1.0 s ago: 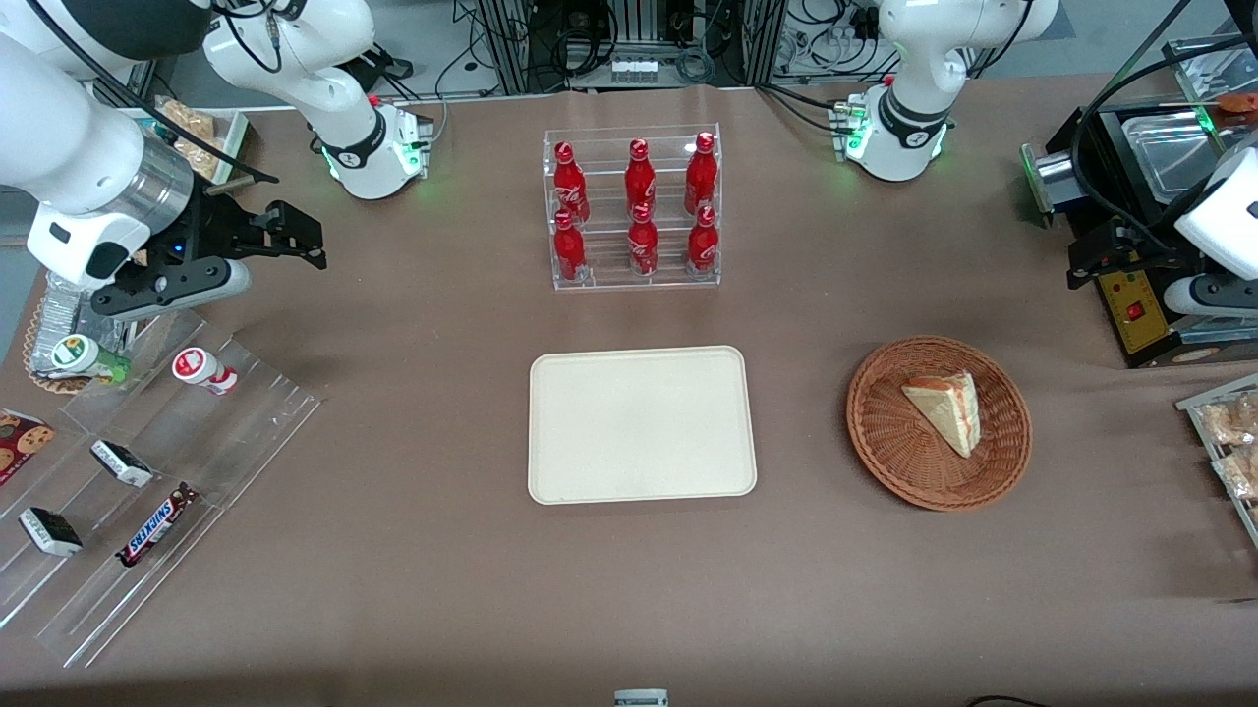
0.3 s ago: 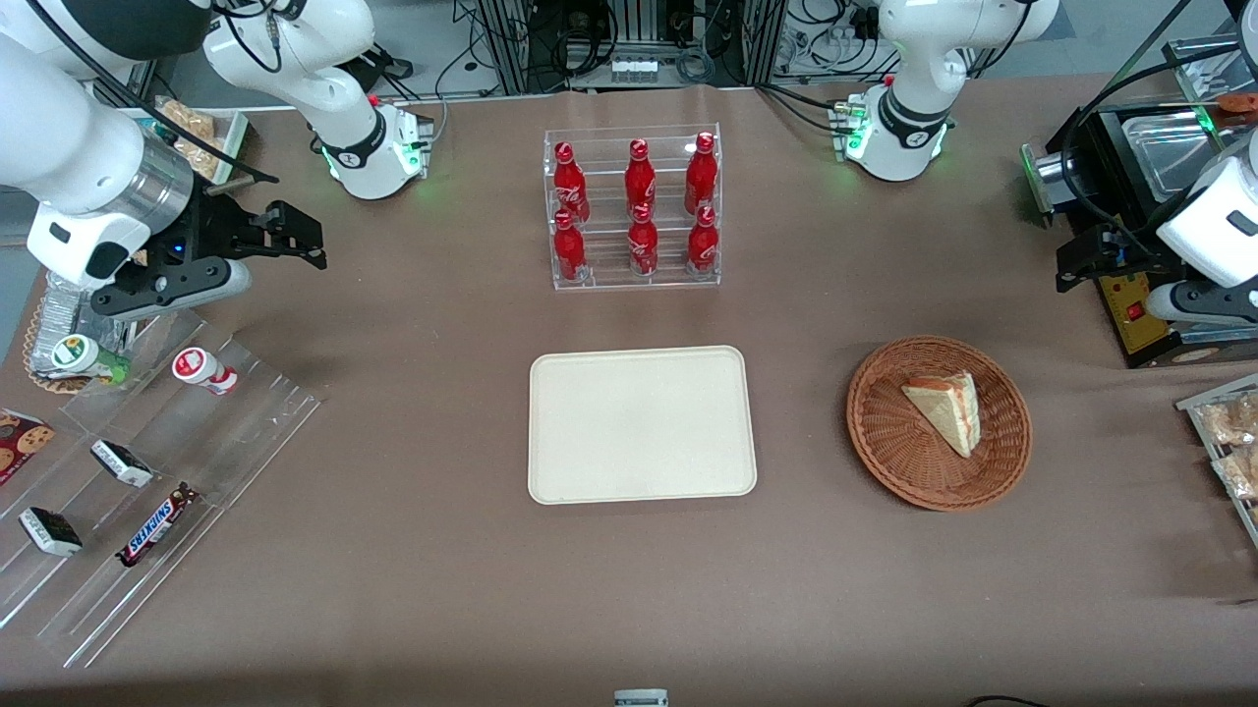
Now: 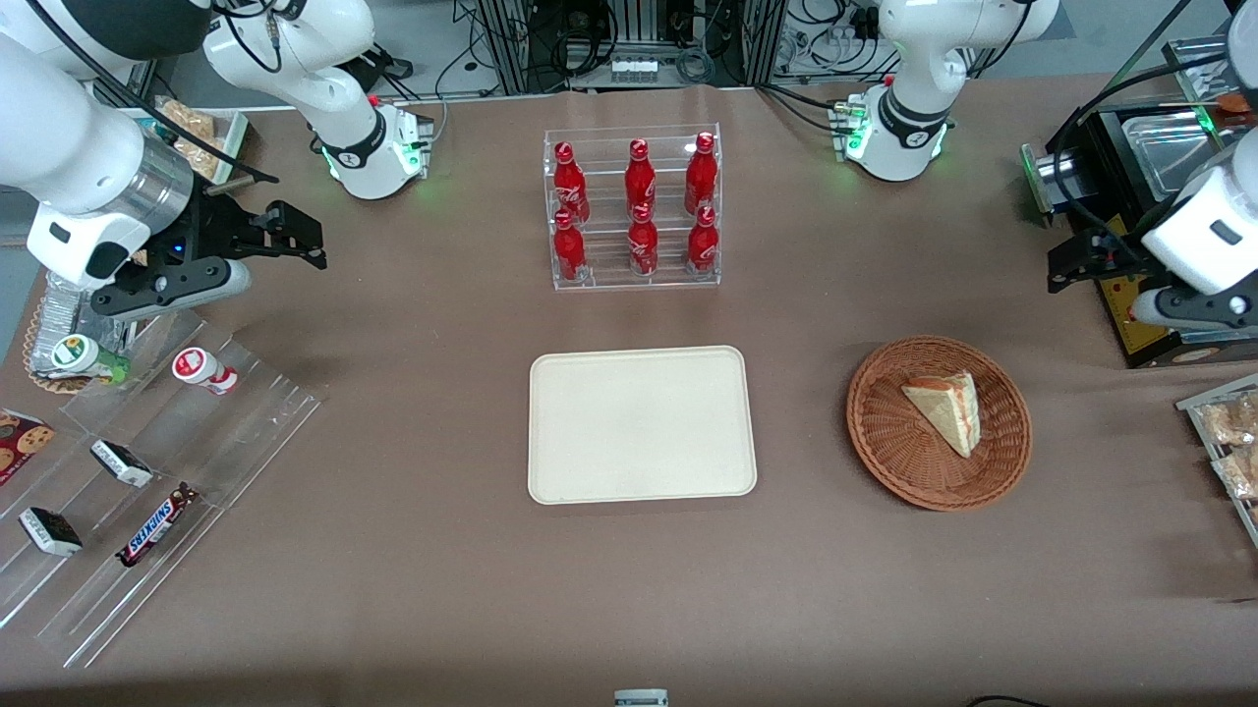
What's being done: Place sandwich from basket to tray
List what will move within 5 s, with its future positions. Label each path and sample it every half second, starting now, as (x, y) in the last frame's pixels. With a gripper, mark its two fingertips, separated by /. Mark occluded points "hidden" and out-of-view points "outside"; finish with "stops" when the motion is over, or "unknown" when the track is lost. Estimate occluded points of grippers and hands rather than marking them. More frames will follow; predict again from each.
triangular sandwich: (947, 409) (947, 409) (947, 409) (947, 409) (944, 410) (877, 422) (766, 431) (701, 424) (645, 418) stops
gripper: (1054, 285)/(1138, 291) (986, 360)/(1054, 363) (961, 398)/(1010, 374) (950, 414)/(978, 372) (943, 407)/(957, 387) (897, 411)/(906, 403) (714, 410)/(722, 407) (640, 392)/(648, 391) (638, 399)/(656, 395) (638, 377)/(700, 366) (809, 377)/(878, 362)

